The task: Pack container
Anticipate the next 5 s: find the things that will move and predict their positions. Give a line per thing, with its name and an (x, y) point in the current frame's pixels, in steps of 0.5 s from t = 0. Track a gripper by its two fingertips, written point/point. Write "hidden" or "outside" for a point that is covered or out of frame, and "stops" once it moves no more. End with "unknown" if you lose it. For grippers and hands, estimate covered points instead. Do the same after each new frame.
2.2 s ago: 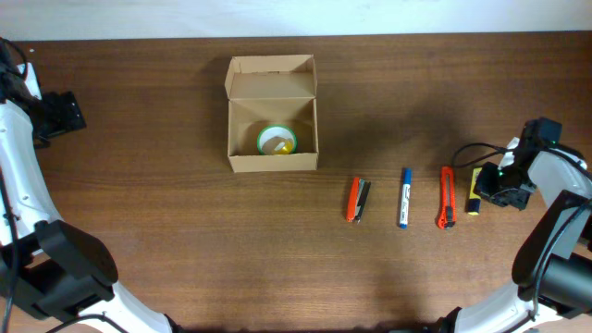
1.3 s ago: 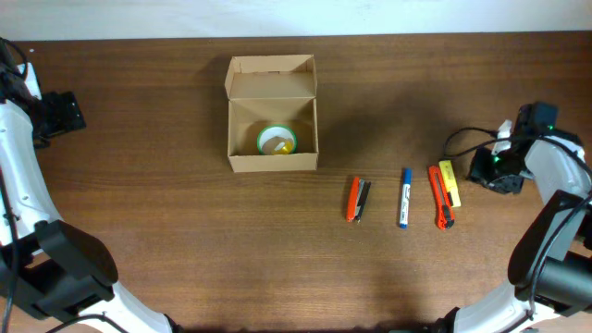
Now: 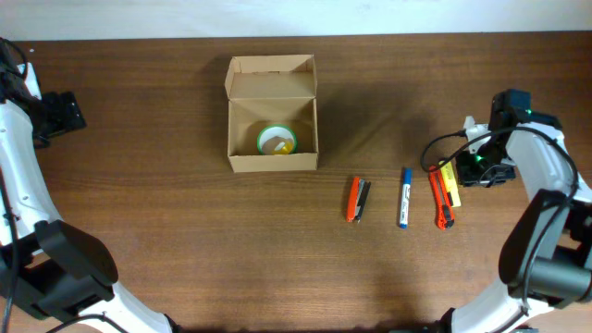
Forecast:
yellow highlighter: (450, 183) (451, 182) (452, 182) (450, 172) (413, 107) (326, 114) (309, 124) (295, 130) (282, 139) stops
robot's right gripper: (459, 182)/(473, 181) (448, 189)/(461, 187) (451, 187)/(453, 187) (448, 176)/(450, 176) (408, 115)/(411, 114) (326, 112)/(327, 109) (313, 121)/(315, 119) (293, 137)/(294, 135) (279, 134)/(279, 131) (291, 126)/(291, 124) (287, 134)/(287, 132)

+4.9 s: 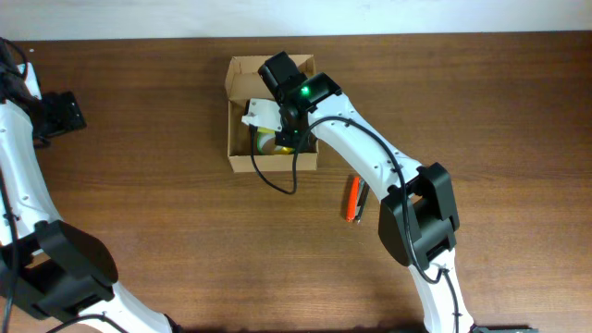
orange utility knife: hidden hidden hidden (434, 198) (434, 198) (434, 198) (434, 198) (434, 198) (435, 196) (438, 188) (441, 161)
robot's right gripper: (287, 132)/(287, 130) (287, 145)/(288, 143) (284, 153)/(288, 134) (281, 115)/(287, 104) (424, 70)/(438, 68) (444, 177)/(473, 178) (436, 198)/(462, 196) (427, 201)/(450, 198) (434, 198)/(436, 198) (435, 196)/(437, 196) (445, 165)/(447, 165)

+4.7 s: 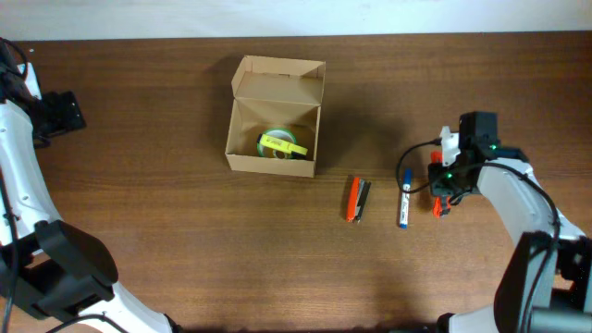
yellow highlighter: (282, 146) (282, 146) (282, 146) (282, 146) (282, 146) (282, 146) (282, 146) hidden hidden hidden (298, 146)
orange utility knife: (439, 184) (433, 138) (382, 88) (321, 130) hidden hidden hidden (279, 154) (279, 158) (279, 162) (278, 165)
open cardboard box: (276, 117) (276, 117) (276, 117) (276, 117) (276, 117) (276, 117) (276, 117) (276, 118) (281, 123) (285, 128) (288, 131)
green tape roll: (277, 145) (277, 145) (277, 145) (277, 145) (277, 145) (277, 145) (277, 145) hidden hidden hidden (278, 159)
robot's right gripper: (440, 184)/(442, 184) (435, 120)/(437, 119) (371, 88)/(373, 86) (311, 132)/(312, 130) (288, 133)/(288, 131) (279, 112)/(280, 110) (277, 125)/(277, 123) (280, 154)/(280, 152) (280, 166)/(284, 146) (276, 134)/(277, 131) (344, 89)/(344, 89)

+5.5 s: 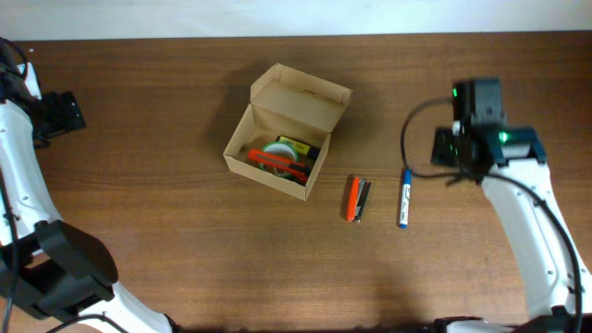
blue and white marker: (405, 198) (405, 198) (405, 198) (405, 198) (403, 197) (402, 196) (405, 167) (389, 102) (330, 125) (299, 141) (288, 141)
robot's right gripper: (456, 155)/(456, 155) (427, 206)/(427, 206) (394, 204)/(413, 209) (397, 205)/(416, 208) (395, 202)/(413, 203) (402, 198)/(403, 198) (404, 167)/(404, 167) (382, 103)/(382, 103) (339, 131)/(339, 131) (290, 144)/(291, 143) (280, 144)/(281, 144)

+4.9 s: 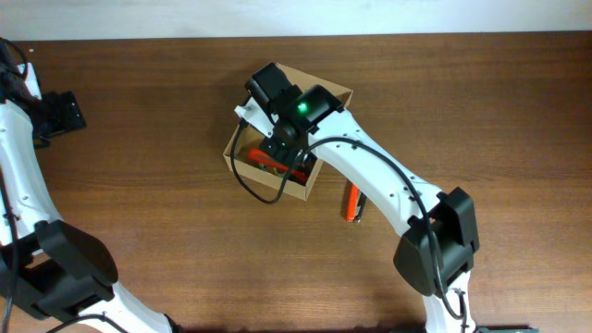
robot's right gripper: (280, 142)/(280, 142) (289, 139)/(290, 139) (292, 144)/(292, 144) (293, 150)/(302, 137) (290, 139)/(296, 131) (344, 100)/(360, 97) (387, 155)/(405, 161) (357, 192)/(374, 198) (348, 198)/(364, 204) (346, 200)/(363, 206) (351, 199)/(354, 200)

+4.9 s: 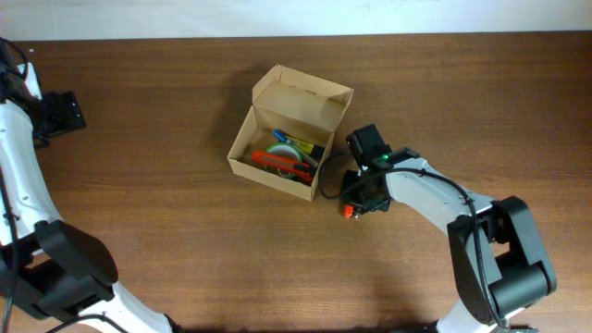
orange and black stapler: (355, 195) (359, 195) (380, 132) (367, 102) (313, 128) (292, 149) (289, 158) stops
robot's right gripper: (350, 200)/(356, 201) (356, 199)/(359, 199) (382, 150)/(385, 150) (359, 99)/(363, 97) (317, 123)/(319, 120) (293, 146)/(294, 143) (293, 158)/(294, 155) (290, 162)/(293, 156) (285, 165)/(293, 147) (280, 138)/(293, 118) (372, 89)/(389, 80)

